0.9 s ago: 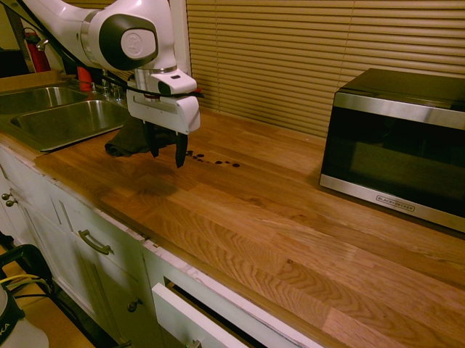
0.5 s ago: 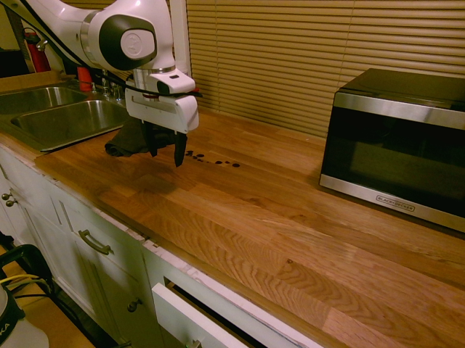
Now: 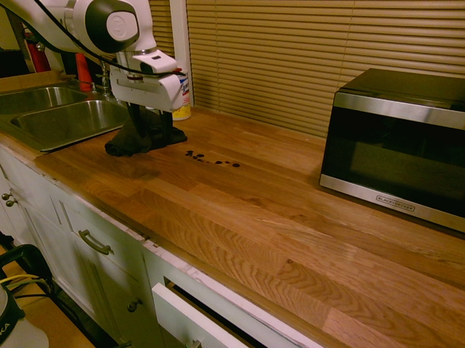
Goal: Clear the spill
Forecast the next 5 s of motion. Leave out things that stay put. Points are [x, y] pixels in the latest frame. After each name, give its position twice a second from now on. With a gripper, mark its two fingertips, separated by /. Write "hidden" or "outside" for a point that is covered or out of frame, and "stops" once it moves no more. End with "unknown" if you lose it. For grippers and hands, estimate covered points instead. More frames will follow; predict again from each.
dark cloth: [145, 135] [145, 135] [145, 135] [145, 135] [145, 135] [145, 136] [151, 137] [159, 140] [187, 147] [216, 158] [243, 169]
robot gripper: [140, 133]/[165, 141] [122, 117]/[145, 124] [118, 114]/[137, 120] [128, 118]/[146, 124] [133, 124]/[152, 130] [140, 132]/[148, 135] [150, 134]/[157, 137] [162, 136]/[167, 138] [190, 143]/[195, 145] [219, 154]/[225, 157] [247, 164]/[253, 167]

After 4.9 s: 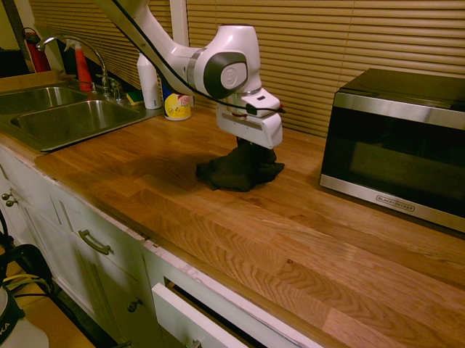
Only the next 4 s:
dark cloth: [242, 168] [249, 173] [242, 169] [197, 155] [169, 147] [143, 139] [135, 135] stops
robot gripper: [246, 163]/[251, 166] [254, 169]/[260, 171] [236, 160]/[243, 163] [189, 147]/[195, 150] [161, 139]/[166, 142] [135, 132]/[140, 134] [125, 127]/[134, 130] [118, 123]/[135, 128] [116, 113]/[130, 118]

